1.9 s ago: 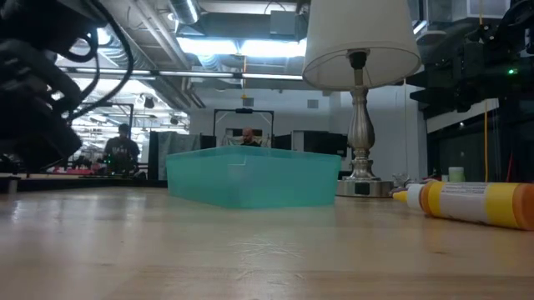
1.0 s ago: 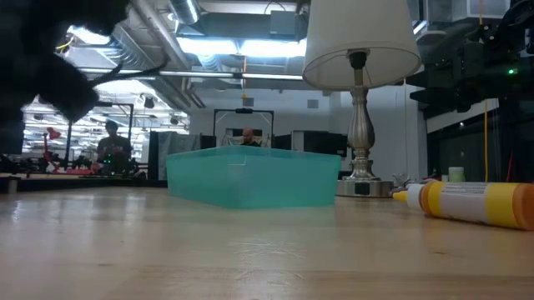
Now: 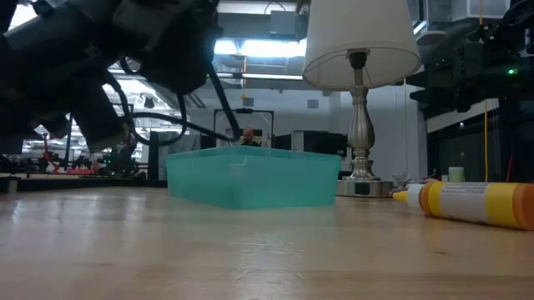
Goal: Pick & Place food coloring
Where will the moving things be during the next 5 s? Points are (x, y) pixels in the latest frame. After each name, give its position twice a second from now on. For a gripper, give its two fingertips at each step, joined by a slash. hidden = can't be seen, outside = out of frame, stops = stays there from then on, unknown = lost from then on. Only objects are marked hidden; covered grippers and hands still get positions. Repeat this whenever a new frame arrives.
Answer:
robot's left gripper: outside outside outside outside outside outside outside outside (10, 134)/(9, 133) (18, 137)/(6, 123) outside

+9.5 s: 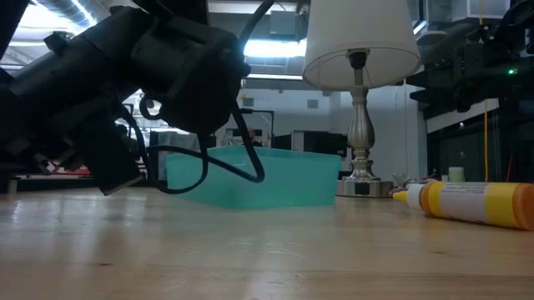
small red food coloring bottle: hidden hidden hidden (159, 86) (244, 107) hidden hidden hidden hidden hidden hidden
robot's left gripper: outside outside (2, 92)/outside (189, 82)/(190, 77) (248, 101)/(252, 100) (245, 140)/(250, 140) (240, 171)/(244, 171) (234, 177)/(241, 177) (229, 152)/(246, 150) (210, 105)/(229, 86) (166, 82)/(165, 68)

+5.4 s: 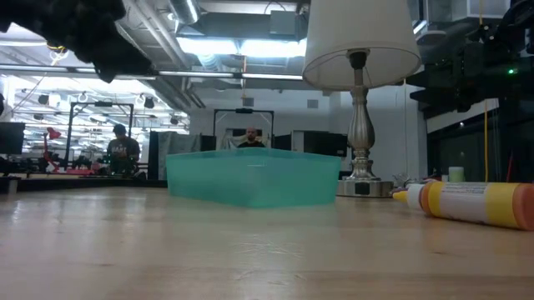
robot's left gripper: (154, 72)/(152, 65) (142, 50)/(142, 50) (145, 59)/(145, 58) (147, 74)/(147, 74) stops
robot's right gripper: (410, 80)/(415, 96) (410, 80)/(415, 96) (410, 80)/(415, 96) (410, 80)/(415, 96) (410, 80)/(415, 96) (410, 80)/(415, 96) (410, 79)/(415, 96) (417, 62)/(417, 90) (411, 32)/(410, 76) (427, 47)/(431, 102) (424, 40)/(428, 100)

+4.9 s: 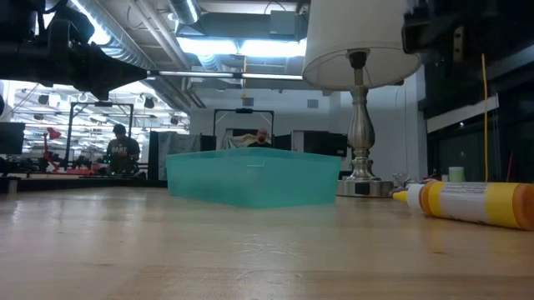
robot's right gripper: (428, 43)/(434, 104) (415, 49)/(412, 95) (388, 96)/(377, 120) (416, 156)/(393, 158) (391, 159)/(375, 160) (394, 168)/(380, 168) (424, 180)/(403, 179) (439, 184)/(410, 184) (433, 182)/(406, 181) (429, 165)/(401, 168) (444, 186)/(413, 183)

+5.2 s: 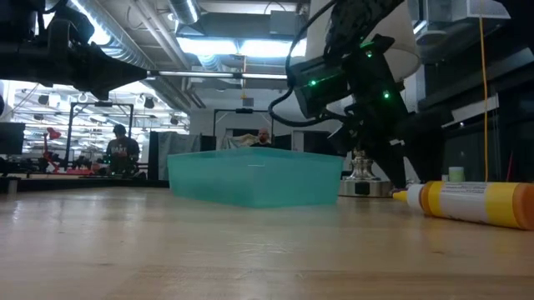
purple food coloring bottle: hidden hidden hidden hidden (457, 168) (397, 130) (301, 83) (240, 105) (231, 125) (236, 150) hidden
robot's right gripper: (441, 190)/(410, 187) (443, 195)/(415, 191) (438, 195)/(416, 192) (433, 194)/(421, 192) (438, 189)/(429, 188) (415, 121)/(409, 124) (283, 44)/(287, 52) (229, 78)/(238, 84) (224, 99)/(235, 102) (231, 123)/(242, 125) (235, 137)/(246, 139)

